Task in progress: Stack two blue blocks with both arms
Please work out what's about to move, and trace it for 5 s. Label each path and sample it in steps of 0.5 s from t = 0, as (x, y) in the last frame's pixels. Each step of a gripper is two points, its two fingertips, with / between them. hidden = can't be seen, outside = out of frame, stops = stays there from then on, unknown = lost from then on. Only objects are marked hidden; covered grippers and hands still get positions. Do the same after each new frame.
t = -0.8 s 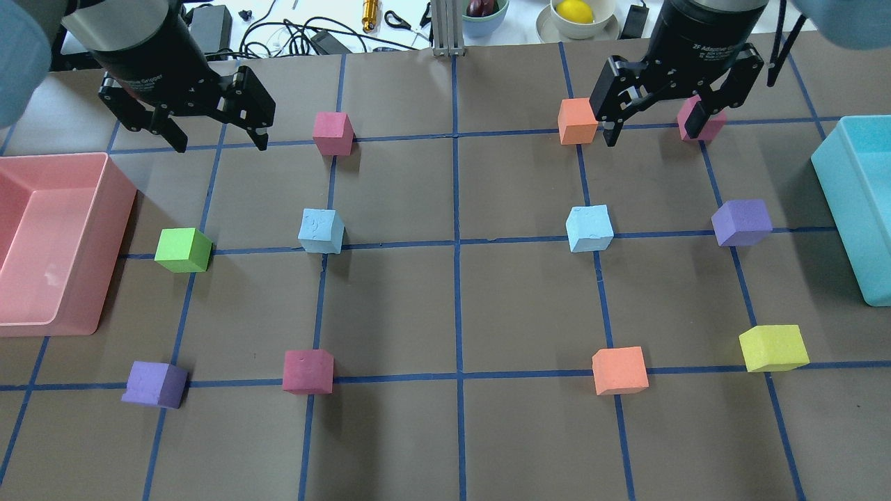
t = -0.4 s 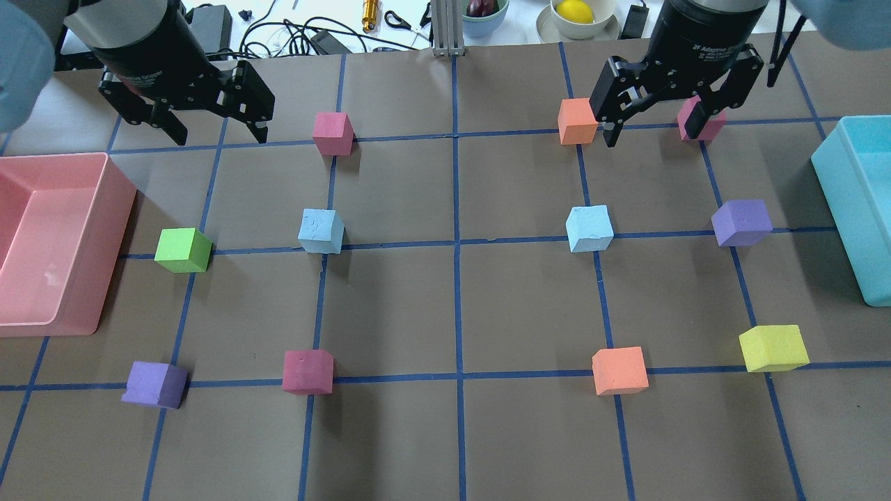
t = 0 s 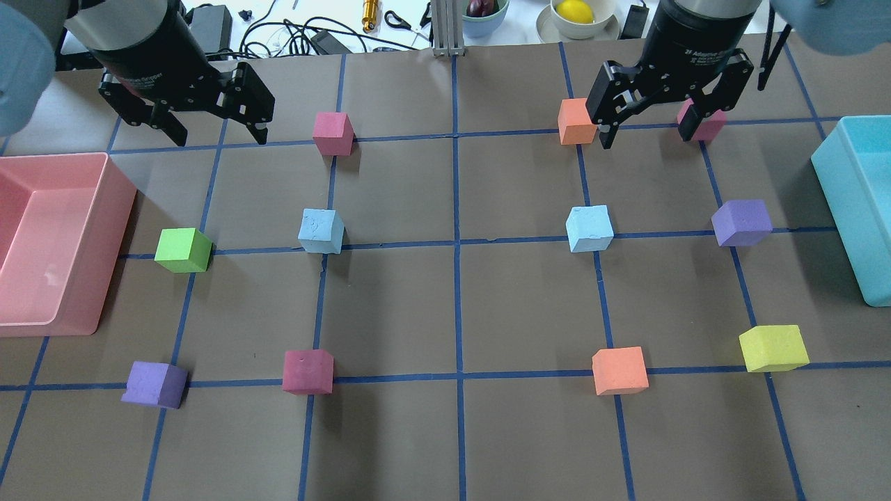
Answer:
light blue block: (589, 228) (589, 228) (586, 227) (567, 224) (474, 266) (461, 301) stops
light blue block: (320, 231) (320, 231) (320, 231) (320, 231) (320, 231) (320, 231) (320, 231) (320, 231) (320, 231) (320, 231) (346, 237)
robot's left gripper: (188, 141)/(262, 138) (188, 143)/(262, 141) (190, 144)/(264, 142) (192, 144)/(266, 143) (192, 145)/(266, 143) (193, 145)/(266, 144) (196, 151)/(269, 149) (239, 190)/(301, 188) (277, 223)/(329, 221) (292, 231)/(340, 230) (304, 239)/(336, 240)
robot's right gripper: (607, 144)/(680, 136) (588, 193)/(645, 184) (568, 227)/(613, 220) (552, 224)/(582, 220) (455, 265)/(487, 265) (448, 301)/(481, 300) (441, 252)/(497, 250) (524, 165)/(592, 152) (580, 151)/(649, 137) (612, 187)/(685, 172) (608, 155)/(681, 140)

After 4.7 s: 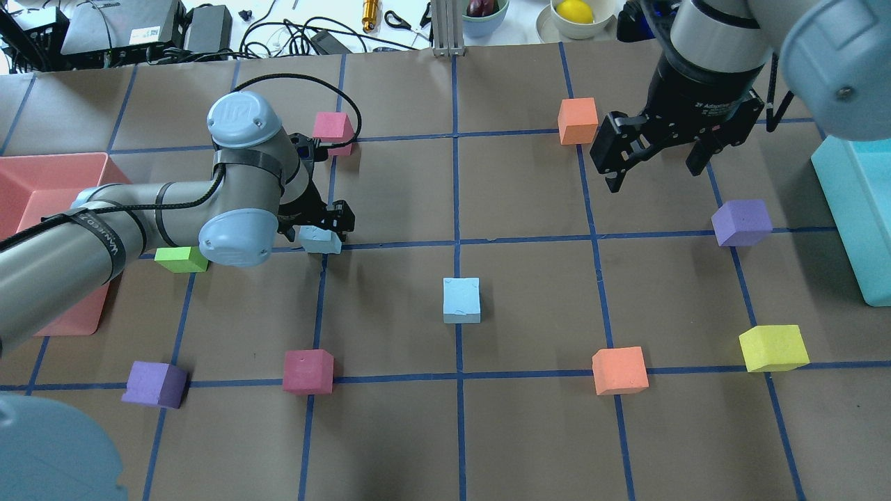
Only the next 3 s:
light blue block: (320, 231) (364, 242) (408, 253) (445, 267) (461, 290) stops
robot's left gripper: (295, 236)/(342, 236) (309, 234)/(335, 235) (373, 240)/(396, 240) (436, 279)/(462, 278) (452, 303)/(478, 302) (447, 303)/(477, 302) (395, 269)/(453, 265)
robot's right gripper: (613, 183)/(688, 167) (613, 175)/(685, 160) (619, 168)/(695, 155) (617, 148)/(696, 140) stops

